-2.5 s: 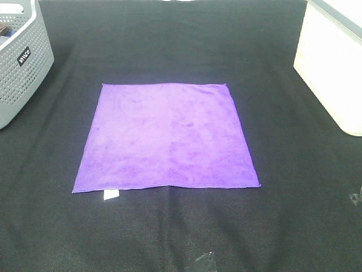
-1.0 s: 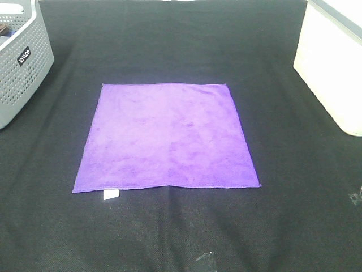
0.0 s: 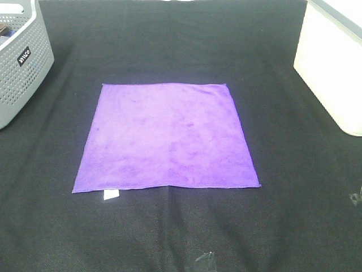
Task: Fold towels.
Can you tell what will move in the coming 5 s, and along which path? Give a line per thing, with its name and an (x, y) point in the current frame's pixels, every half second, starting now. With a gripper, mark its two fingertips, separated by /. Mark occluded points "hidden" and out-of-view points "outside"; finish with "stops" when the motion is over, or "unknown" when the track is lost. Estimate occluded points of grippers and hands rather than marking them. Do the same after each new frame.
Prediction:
left gripper: outside outside outside outside outside (36, 141)/(6, 162) (54, 135)/(23, 157) (69, 132)/(38, 153) (73, 138)/(45, 159) (78, 145)/(51, 165) (80, 149)/(55, 169)
right gripper: outside outside outside outside (276, 119)/(316, 139) (252, 116)/(288, 143) (260, 113)/(292, 144) (266, 114)/(295, 148) (264, 128)/(293, 159) (262, 142)/(291, 171) (259, 149)/(288, 175)

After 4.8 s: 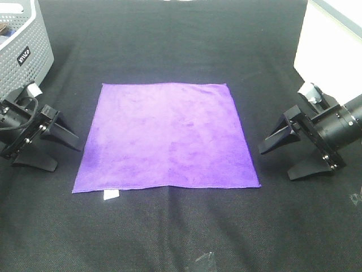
purple towel: (167, 137) (167, 137) (167, 137) (167, 137) (167, 136) (167, 139) (166, 145) (165, 139) (165, 125) (167, 117) (168, 114)
left gripper: (80, 149)/(55, 169) (80, 150)/(55, 169) (93, 154)/(66, 171) (113, 164)/(87, 174) (108, 173)/(97, 177) (104, 182)/(100, 183) (93, 184)/(89, 185) (87, 166)/(83, 168) (108, 125)/(105, 126) (120, 101)/(117, 102) (117, 98)/(114, 100)
right gripper: (260, 151)/(290, 177) (259, 146)/(287, 171) (245, 146)/(273, 167) (224, 154)/(247, 167) (231, 166)/(241, 172) (236, 178)/(240, 181) (242, 183)/(246, 186) (242, 153)/(246, 157) (232, 115)/(236, 118) (230, 99)/(233, 101) (232, 98)/(235, 100)

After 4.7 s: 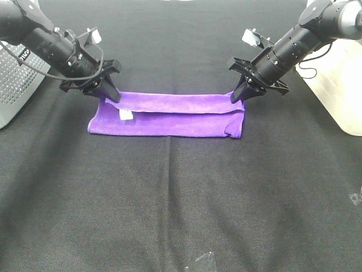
purple towel: (167, 115) (168, 112) (167, 113) (167, 116) (167, 116) (167, 116) (167, 116) (167, 116) (166, 115) (159, 112) (171, 114)
left gripper: (119, 100)/(115, 101) (116, 97)/(113, 99) (116, 96)/(110, 98) (114, 99)/(89, 103) (104, 100)/(74, 108) (102, 110)/(75, 119) (107, 112)/(87, 119) (112, 114)/(100, 118) (117, 112)/(112, 115) (127, 93)/(123, 95) (157, 102)/(153, 104)
right gripper: (232, 100)/(235, 101) (232, 97)/(235, 98) (230, 95)/(235, 98) (229, 98)/(250, 105) (234, 90)/(259, 97) (243, 84)/(272, 89) (244, 83)/(273, 89) (244, 83)/(273, 89) (244, 82)/(273, 89) (248, 76)/(277, 81) (252, 62)/(282, 67)

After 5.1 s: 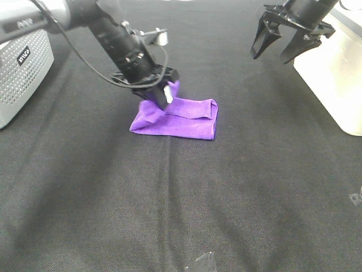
left gripper: (167, 106)/(163, 108) (204, 108)/(192, 109) (203, 96)/(177, 97) (154, 66)/(127, 63) outside outside outside outside outside outside outside
right gripper: (253, 57)/(283, 62) (255, 50)/(285, 55) (260, 38)/(291, 43) (270, 20)/(304, 23) outside outside outside outside outside outside outside

